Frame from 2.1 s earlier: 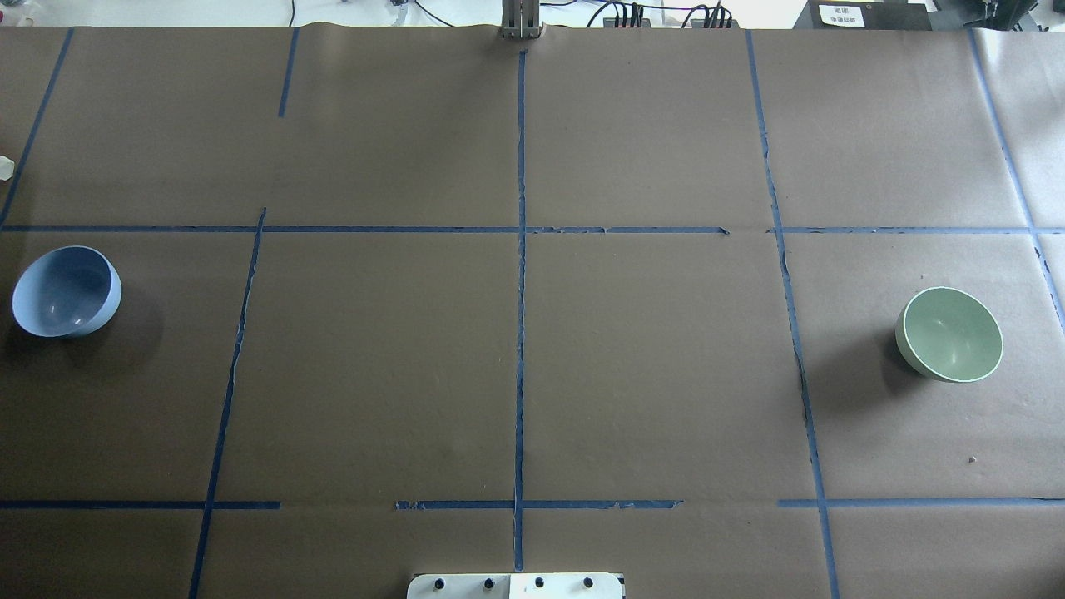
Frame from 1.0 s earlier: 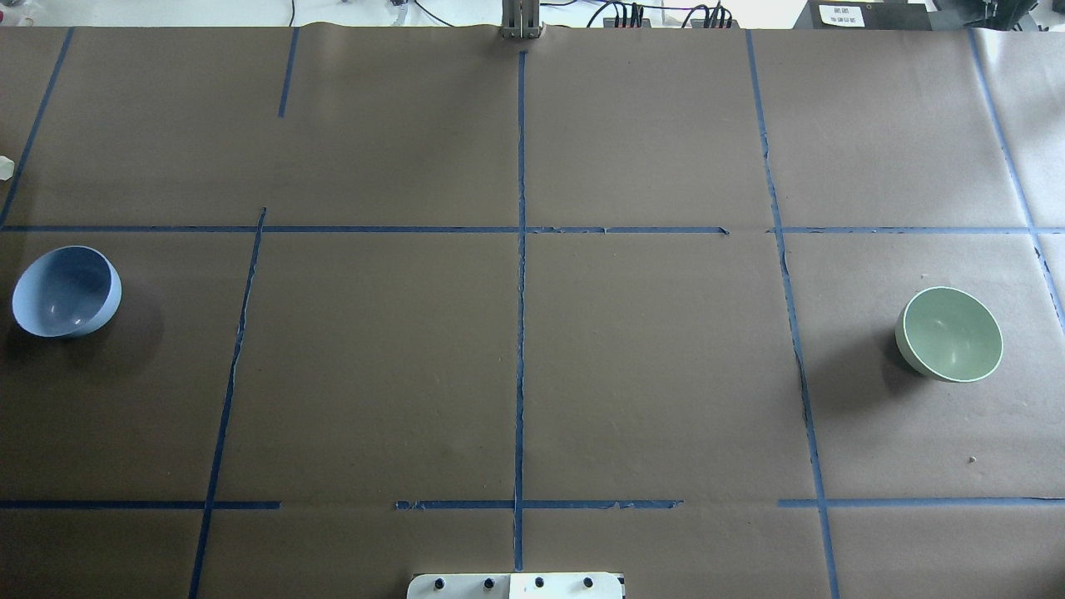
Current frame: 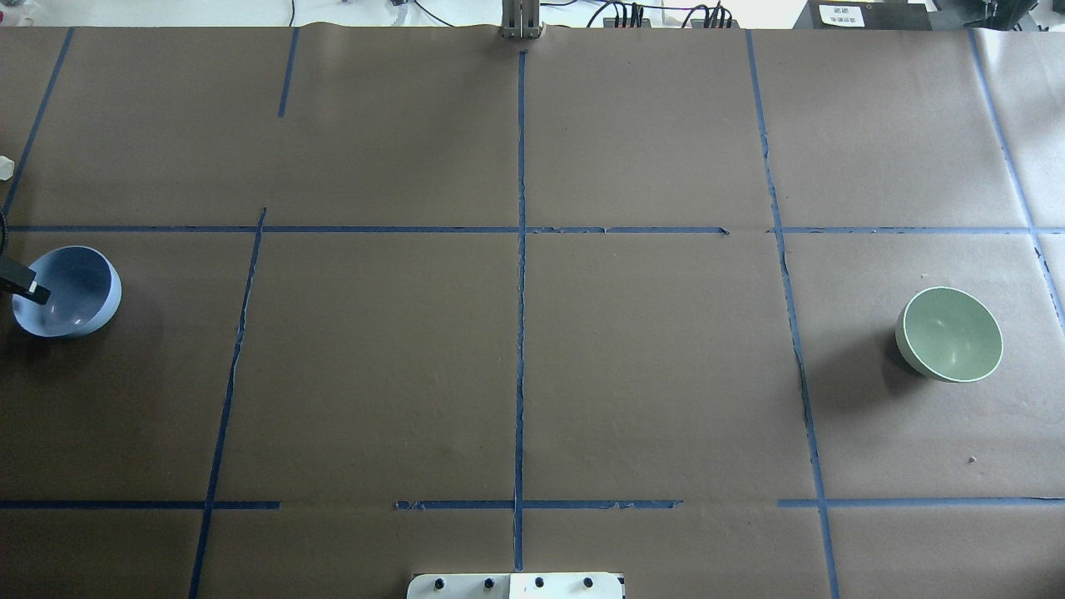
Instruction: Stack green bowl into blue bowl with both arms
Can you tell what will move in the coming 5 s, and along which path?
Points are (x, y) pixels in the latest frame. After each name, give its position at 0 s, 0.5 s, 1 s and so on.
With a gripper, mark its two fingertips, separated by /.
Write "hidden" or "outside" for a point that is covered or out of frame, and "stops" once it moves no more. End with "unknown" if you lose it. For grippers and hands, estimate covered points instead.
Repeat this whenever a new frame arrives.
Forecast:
blue bowl: (67, 293) (122, 265) (334, 266) (498, 303) (515, 323) (524, 334) stops
green bowl: (948, 334) (948, 334) (948, 334) (948, 334) (948, 334) (948, 334) (948, 334) (948, 334) (909, 313) (724, 270) (544, 268)
robot's left gripper: outside/(49, 298) (72, 294)/(78, 293) (306, 252)/(308, 252) (484, 334)/(487, 333) (484, 349)/(488, 348) (463, 335)/(494, 330) (435, 307)/(484, 298) (434, 305)/(483, 295) (435, 297)/(484, 286) (403, 238)/(455, 222) (362, 204)/(416, 184)
robot's right gripper: outside outside outside outside outside (1052, 295)/outside (963, 313)/(1011, 307) (939, 332)/(974, 331) (927, 317)/(930, 317) (741, 278)/(745, 280) (550, 301)/(554, 303)

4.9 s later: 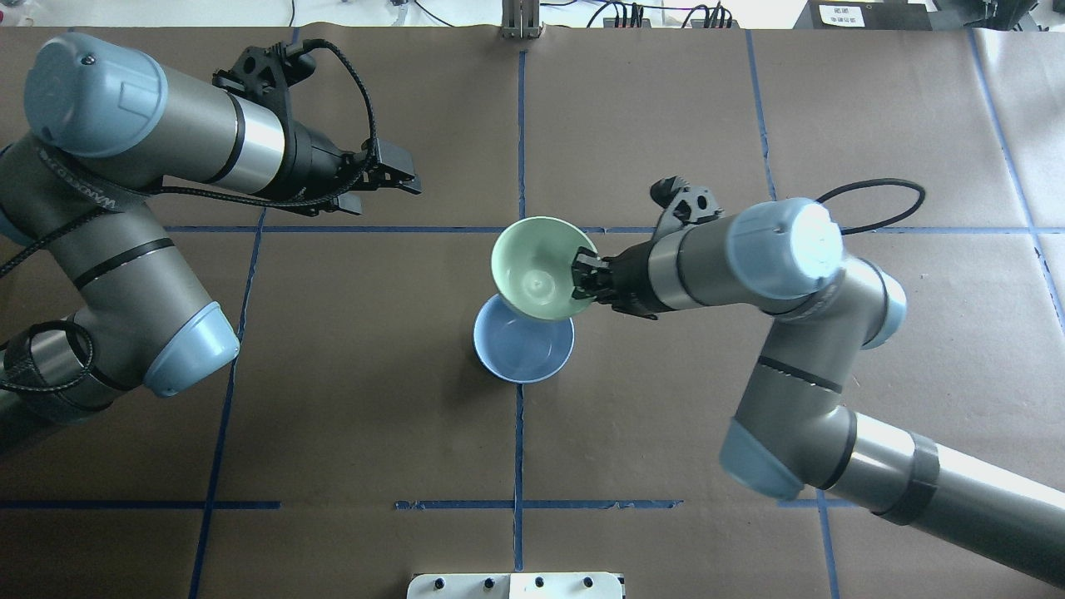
green bowl: (544, 268) (527, 277) (503, 296) (517, 314) (522, 332) stops
robot's left gripper: (366, 207)/(420, 188) (362, 204)/(416, 184) (364, 205)/(419, 184) (363, 206)/(418, 186) (363, 206)/(418, 185) (355, 205)/(411, 187) (232, 193)/(289, 190) outside/(20, 169) outside outside outside
robot's right gripper: (579, 294)/(583, 296) (530, 310)/(534, 312) (536, 319)/(539, 321) (550, 332)/(555, 334) (539, 336)/(572, 353) (704, 291)/(761, 322) (934, 242)/(994, 252) outside outside outside outside

